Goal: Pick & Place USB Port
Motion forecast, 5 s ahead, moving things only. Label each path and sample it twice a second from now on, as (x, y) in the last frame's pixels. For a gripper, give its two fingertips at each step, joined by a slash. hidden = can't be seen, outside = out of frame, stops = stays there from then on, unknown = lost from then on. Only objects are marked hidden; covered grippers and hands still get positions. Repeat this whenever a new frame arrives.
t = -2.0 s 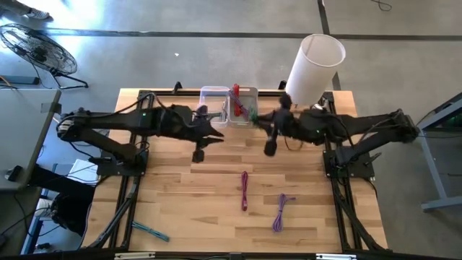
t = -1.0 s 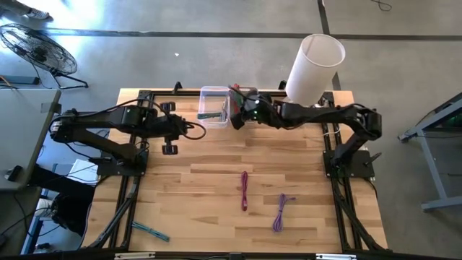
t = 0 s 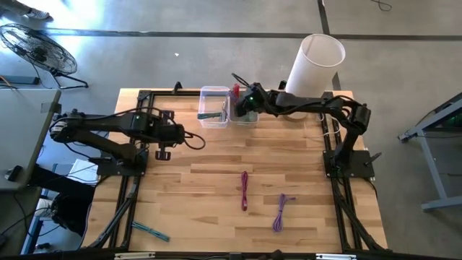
purple coiled cable: (280, 212) (280, 212) (280, 212) (280, 212) (280, 212) (280, 212) (280, 212) (281, 213) (283, 213) (272, 189) (249, 132)
robot's left gripper: (174, 134)/(174, 137) (174, 135)/(174, 139) (179, 136)/(178, 139) (185, 135)/(185, 138) (188, 134)/(188, 137) (189, 136)/(188, 140) (189, 138)/(188, 141) (189, 138)/(188, 141) (189, 138)/(188, 142) (191, 142)/(190, 145) (191, 144)/(190, 148)
robot's right gripper: (244, 103)/(248, 101) (225, 129)/(229, 123) (259, 176)/(264, 171) (279, 202)/(288, 199) (282, 220)/(292, 217) (277, 211)/(286, 208) (279, 212)/(288, 209) (278, 215)/(287, 213) (284, 212)/(285, 212) (271, 192)/(271, 192) (246, 135)/(246, 135)

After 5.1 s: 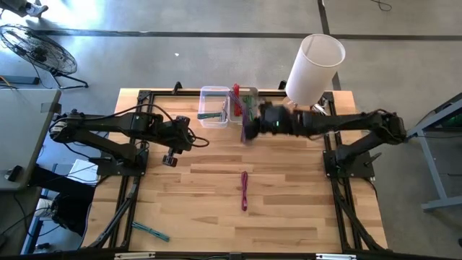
purple coiled cable: (246, 121) (245, 108) stops
robot's left gripper: (191, 144)/(190, 147) (187, 137)/(186, 140) (186, 135)/(185, 138) (171, 138)/(169, 141) (175, 139)/(173, 142) (175, 140)/(173, 143) (175, 143)/(173, 146) (178, 145)/(177, 147) (181, 146)/(180, 149) (182, 150)/(182, 153) (181, 154)/(180, 158)
robot's right gripper: (244, 125)/(244, 125) (245, 107)/(246, 107) (246, 102)/(246, 102) (249, 102)/(249, 102) (245, 101)/(250, 99) (228, 112)/(231, 110) (234, 163)/(235, 160) (239, 178)/(241, 175) (241, 181)/(240, 177) (255, 178)/(256, 176) (254, 180)/(254, 180)

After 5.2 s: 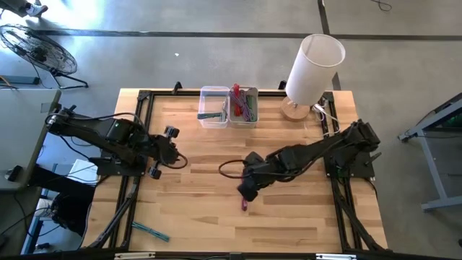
magenta coiled cable: (245, 191) (245, 191) (245, 191) (245, 191) (245, 191) (245, 191) (245, 191) (245, 191) (246, 190) (241, 181) (237, 171)
robot's left gripper: (181, 156)/(180, 159) (181, 157)/(179, 160) (181, 156)/(180, 159) (180, 158)/(178, 162) (181, 159)/(179, 162) (179, 159)/(178, 162) (179, 159)/(177, 162) (177, 162)/(175, 165) (176, 167)/(175, 170) (189, 169)/(187, 173) (202, 151)/(202, 155)
robot's right gripper: (251, 182)/(251, 182) (247, 181)/(247, 181) (248, 182)/(248, 182) (244, 188)/(245, 186) (241, 197)/(249, 188) (240, 196)/(250, 190) (236, 201)/(246, 196) (238, 199)/(248, 195) (247, 195)/(248, 195) (244, 190)/(244, 190) (244, 165)/(244, 164)

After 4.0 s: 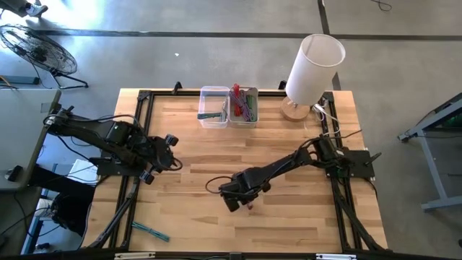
magenta coiled cable: (246, 190) (241, 181) (237, 171) (232, 162) (227, 154) (222, 147) (219, 148) (218, 148) (209, 146) (186, 117) (191, 110)
robot's left gripper: (176, 167)/(175, 170) (189, 169)/(187, 173) (202, 151)/(202, 155) (208, 146)/(208, 153) (213, 136)/(214, 153) (219, 141)/(218, 159) (221, 140)/(221, 157) (222, 145)/(222, 151) (218, 143)/(218, 145) (192, 116)/(192, 117) (193, 103)/(192, 104)
robot's right gripper: (247, 195)/(248, 195) (244, 190)/(244, 190) (244, 165)/(244, 164) (240, 166)/(240, 165) (228, 157)/(228, 156) (227, 150)/(227, 149) (222, 150)/(222, 149) (222, 151)/(222, 150) (222, 148)/(223, 141) (233, 149)/(235, 135) (235, 150)/(238, 136)

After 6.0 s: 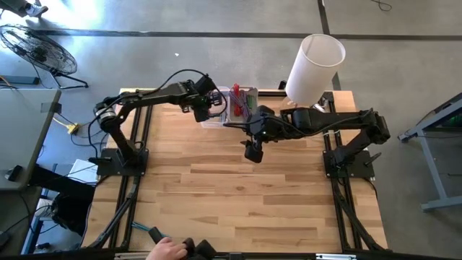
robot's left gripper: (209, 105)/(208, 105) (215, 101)/(211, 104) (207, 92)/(202, 95) (196, 121)/(194, 128) (160, 176)/(155, 183) (160, 206)/(155, 214) (151, 216)/(147, 224) (150, 215)/(143, 231) (151, 224)/(144, 239) (157, 226)/(151, 240) (159, 225)/(154, 238)
robot's right gripper: (242, 142)/(246, 129) (242, 140)/(246, 127) (242, 140)/(246, 128) (242, 145)/(245, 132) (242, 157)/(243, 143) (244, 170)/(244, 155) (235, 183)/(235, 167) (234, 208)/(233, 190) (233, 215)/(233, 198) (239, 233)/(234, 215) (250, 242)/(242, 223)

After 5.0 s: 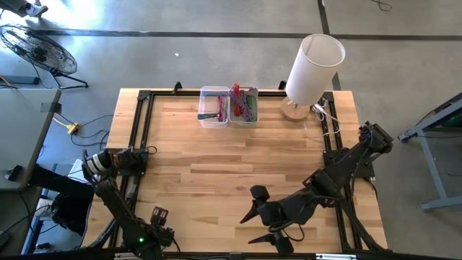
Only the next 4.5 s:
teal coiled cable: hidden hidden (204, 177) (208, 112) (215, 95) (213, 99) (212, 103) (216, 107) stops
robot's left gripper: (159, 225)/(154, 238) (162, 230)/(162, 231) (210, 190)/(210, 191) (208, 112)/(209, 113) (214, 89)/(214, 89) (215, 98)/(215, 98) (214, 99)/(214, 99) (213, 103)/(217, 104) (224, 87)/(223, 90) (195, 108)/(195, 108)
robot's right gripper: (250, 242)/(242, 223) (270, 252)/(259, 233) (289, 254)/(278, 235) (282, 228)/(275, 209) (275, 200)/(271, 181) (275, 198)/(272, 179) (272, 194)/(269, 177) (272, 193)/(269, 175) (270, 188)/(268, 170) (256, 158)/(255, 148)

